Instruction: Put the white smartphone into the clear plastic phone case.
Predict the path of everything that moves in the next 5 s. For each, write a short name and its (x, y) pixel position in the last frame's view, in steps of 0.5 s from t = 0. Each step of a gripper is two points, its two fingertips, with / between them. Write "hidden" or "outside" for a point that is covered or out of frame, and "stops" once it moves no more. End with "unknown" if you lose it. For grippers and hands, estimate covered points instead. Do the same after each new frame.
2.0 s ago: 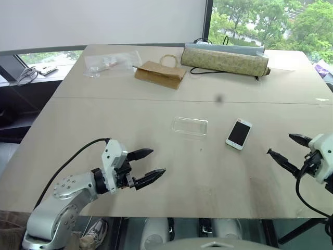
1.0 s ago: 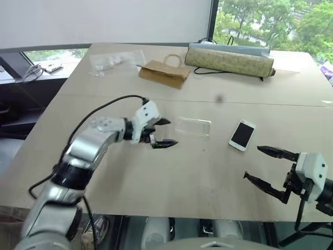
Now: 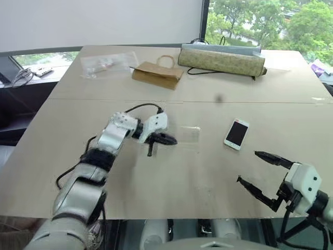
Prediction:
white smartphone: (237, 134) (242, 135) (242, 135) (240, 135) (240, 135) (238, 134) (237, 134) (237, 133) (224, 135) (211, 136) (205, 137)
clear plastic phone case: (183, 134) (181, 149) (188, 143) (186, 143) (186, 143) (184, 143) stops
left gripper: (176, 141)/(177, 143) (176, 157)/(176, 159) (183, 149)/(184, 151) (180, 142)/(180, 166) (166, 132)/(173, 155) (163, 132)/(171, 154) (160, 133)/(169, 154) (159, 134)/(169, 155) (156, 136)/(166, 157) (154, 137)/(163, 159) (152, 139)/(162, 160)
right gripper: (254, 153)/(238, 178) (250, 152)/(235, 177) (251, 153)/(236, 176) (254, 147)/(236, 161) (250, 137)/(231, 139) (246, 139)/(228, 136) (245, 139)/(227, 135) (246, 136)/(228, 137) (230, 133)/(221, 140) (214, 130)/(214, 144) (207, 128)/(210, 146)

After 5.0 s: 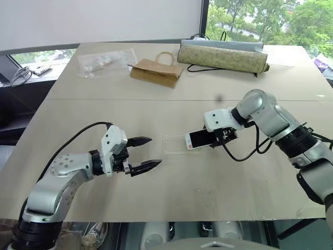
white smartphone: (205, 137) (202, 140) (196, 143) (197, 143) (197, 143) (197, 143) (196, 143) (195, 144) (193, 144) (189, 145) (189, 145)
left gripper: (152, 139)/(162, 160) (151, 140)/(162, 161) (149, 143)/(159, 164) (148, 143)/(158, 164) (151, 143)/(160, 164) (160, 141)/(169, 161) (161, 142)/(170, 162) stops
right gripper: (207, 128)/(210, 146) (204, 130)/(208, 147) (199, 133)/(203, 151) (196, 130)/(196, 154) (216, 109)/(208, 130) (227, 113)/(217, 133) (227, 118)/(219, 139) (230, 117)/(223, 139) (217, 124)/(213, 147) (206, 133)/(203, 157) (216, 116)/(209, 137)

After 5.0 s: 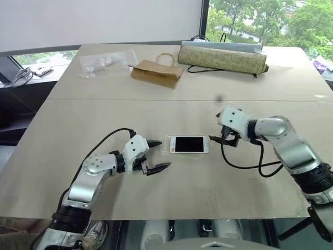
white smartphone: (189, 145) (187, 145) (187, 145) (187, 146) (185, 151) (191, 151) (198, 152) (199, 152) (201, 150) (206, 146) (209, 142)
clear plastic phone case: (180, 146) (180, 146) (180, 146) (180, 146) (179, 151) (187, 149) (195, 149) (196, 150) (198, 148) (202, 145) (204, 143)
left gripper: (162, 143)/(171, 163) (162, 143)/(172, 163) (162, 143)/(172, 163) (162, 143)/(172, 164) (161, 143)/(171, 164) (171, 138)/(181, 158) (173, 142)/(184, 160) (156, 135)/(163, 154) (157, 135)/(165, 153) (158, 134)/(166, 153) (164, 133)/(173, 151)
right gripper: (216, 116)/(209, 137) (204, 136)/(204, 138) (210, 130)/(209, 132) (203, 135)/(202, 136) (200, 142)/(199, 144) (204, 141)/(203, 143) (202, 152)/(201, 155) (195, 165)/(194, 167) (200, 165)/(199, 167) (210, 163)/(209, 165) (207, 153)/(206, 156)

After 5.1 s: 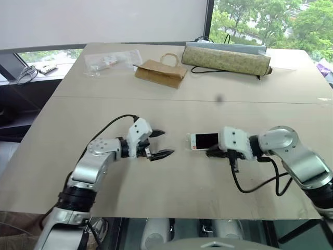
left gripper: (165, 133)/(174, 151) (175, 140)/(177, 144) (180, 141)/(180, 142) (183, 142)/(183, 144) (185, 142)/(186, 144) (187, 144)/(187, 145) (187, 142)/(188, 144) stops
right gripper: (207, 151)/(206, 154) (202, 134)/(202, 136) (200, 134)/(200, 136) (200, 138)/(199, 140) (200, 141)/(199, 143) (201, 141)/(200, 143) (212, 129)/(212, 131) (236, 132)/(236, 134) (232, 146)/(231, 148) (228, 148)/(228, 151) (226, 148)/(225, 150)

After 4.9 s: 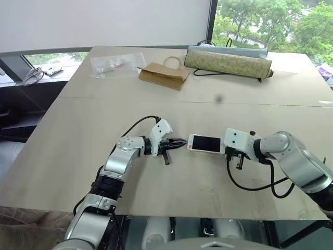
left gripper: (187, 141)/(187, 143) (187, 139)/(187, 141) (194, 138)/(194, 140) (202, 138)/(202, 139) (206, 138)/(206, 140) (205, 140)/(205, 142) (204, 142)/(204, 144) (203, 143)/(204, 145) (203, 141)/(203, 143) (193, 139)/(193, 141) (183, 138)/(183, 140)
right gripper: (226, 148)/(225, 151) (226, 147)/(225, 149) (225, 143)/(225, 145) (224, 139)/(224, 141) (221, 137)/(221, 139) (219, 138)/(219, 140) (217, 139)/(216, 141) (217, 141)/(216, 143) (219, 146)/(218, 148) (227, 141)/(227, 144) (231, 141)/(230, 143)

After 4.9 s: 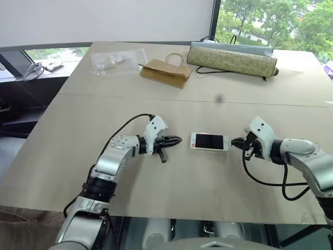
left gripper: (182, 139)/(182, 140) (185, 138)/(185, 140) (189, 137)/(189, 139) (202, 139)/(202, 141) (205, 139)/(205, 141) (203, 140)/(204, 142) (203, 142)/(203, 144) (203, 144)/(203, 146) (204, 143)/(204, 145) (204, 142)/(204, 144) (202, 140)/(203, 142)
right gripper: (232, 141)/(231, 143) (229, 142)/(228, 144) (227, 144)/(227, 146) (229, 139)/(229, 142) (219, 139)/(219, 141) (217, 139)/(216, 141) (213, 141)/(213, 143) (211, 140)/(211, 143) (217, 145)/(216, 147) stops

